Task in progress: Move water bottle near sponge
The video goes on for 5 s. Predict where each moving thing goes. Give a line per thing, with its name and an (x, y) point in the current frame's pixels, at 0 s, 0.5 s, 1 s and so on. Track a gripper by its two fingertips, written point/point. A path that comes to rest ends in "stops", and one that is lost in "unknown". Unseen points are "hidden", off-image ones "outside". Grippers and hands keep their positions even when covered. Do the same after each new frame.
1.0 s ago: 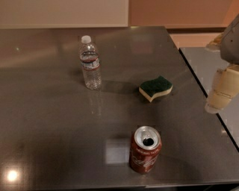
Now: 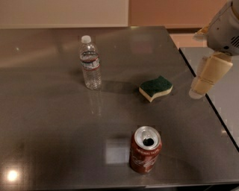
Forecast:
clear plastic water bottle: (90, 63) (90, 63) (90, 63) (90, 63) (90, 63) (90, 63) (90, 63) (90, 63) (90, 63) (96, 60) (107, 56)
robot gripper: (195, 95)/(195, 37) (176, 86)/(178, 33) (154, 80)/(159, 32) (131, 73)/(139, 29) (115, 68)/(124, 29) (102, 66)/(112, 31) (91, 68)/(102, 33) (86, 67)/(94, 37) (82, 61)/(86, 47) (87, 56)/(90, 45) (99, 51)/(102, 41)

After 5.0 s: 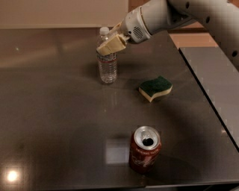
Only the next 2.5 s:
clear plastic water bottle: (107, 56) (119, 56) (128, 58) (135, 59) (137, 60) (137, 61)
robot gripper: (99, 51)/(102, 41) (111, 50)/(115, 41) (121, 52)/(125, 43) (128, 53)/(132, 44) (130, 54)/(134, 45) (131, 55)/(135, 46)

